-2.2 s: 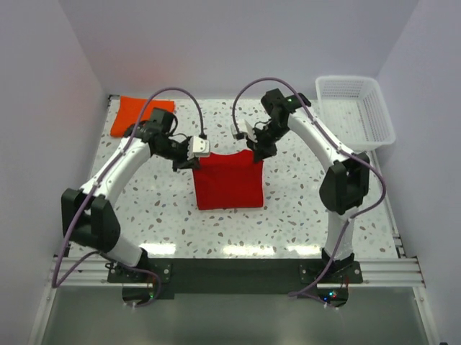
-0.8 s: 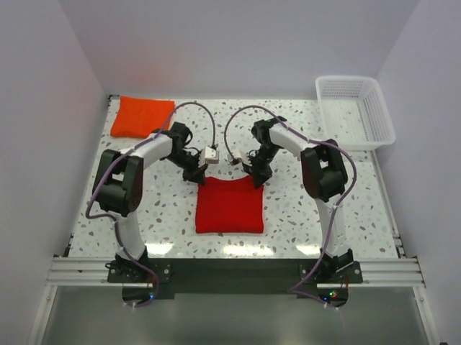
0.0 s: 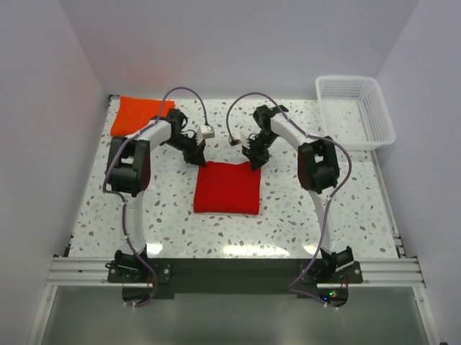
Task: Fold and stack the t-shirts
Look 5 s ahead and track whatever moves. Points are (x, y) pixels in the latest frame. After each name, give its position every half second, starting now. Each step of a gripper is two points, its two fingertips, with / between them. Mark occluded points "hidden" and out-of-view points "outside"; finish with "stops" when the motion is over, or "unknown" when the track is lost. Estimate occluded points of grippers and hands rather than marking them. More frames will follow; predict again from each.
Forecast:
red t-shirt: (228, 188) (226, 185) (226, 185) (230, 181) (230, 180) (230, 180) (230, 181) (228, 183) (225, 174) (220, 154) (190, 124)
robot's left gripper: (206, 165)/(206, 165) (191, 145)/(196, 151) (214, 199)/(217, 200) (204, 192)/(207, 190) (170, 171)/(177, 169) (163, 181)/(172, 176) (168, 188)/(179, 181) (197, 183)/(205, 173) (215, 182)/(218, 177) (210, 151)/(210, 150) (182, 120)/(183, 120)
robot's right gripper: (254, 170)/(254, 170) (254, 147)/(259, 140) (230, 196)/(233, 195) (244, 188)/(248, 188) (216, 187)/(219, 178) (203, 205)/(206, 195) (205, 196)/(205, 196) (203, 192)/(203, 192) (202, 193)/(202, 193) (208, 186)/(215, 167) (229, 172)/(239, 153)

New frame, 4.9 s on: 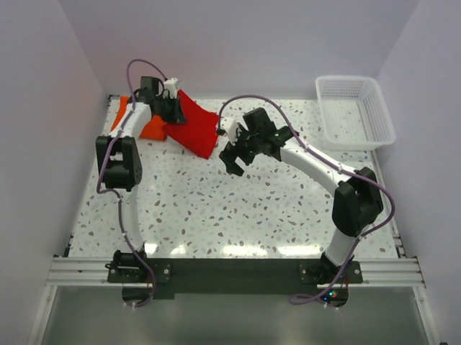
red t-shirt: (191, 125) (179, 119) (170, 112) (166, 105) (159, 107) (152, 110) (146, 111) (143, 116) stops
robot's left gripper: (186, 121)/(186, 121) (172, 113)/(173, 114) (167, 105)/(168, 105) (164, 101)/(164, 101) (156, 96)/(156, 96) (149, 106)/(150, 106) (138, 106)/(139, 107) (106, 103)/(122, 110) (96, 91)/(110, 95) (120, 118)/(125, 119) (102, 121)/(123, 123)
robot's right gripper: (228, 171)/(237, 151) (231, 174)/(240, 154) (234, 176)/(243, 156) (238, 180)/(247, 160) (238, 180)/(248, 160) (239, 180)/(249, 160) (240, 182)/(249, 162) (242, 181)/(251, 161) (245, 179)/(255, 160) stops

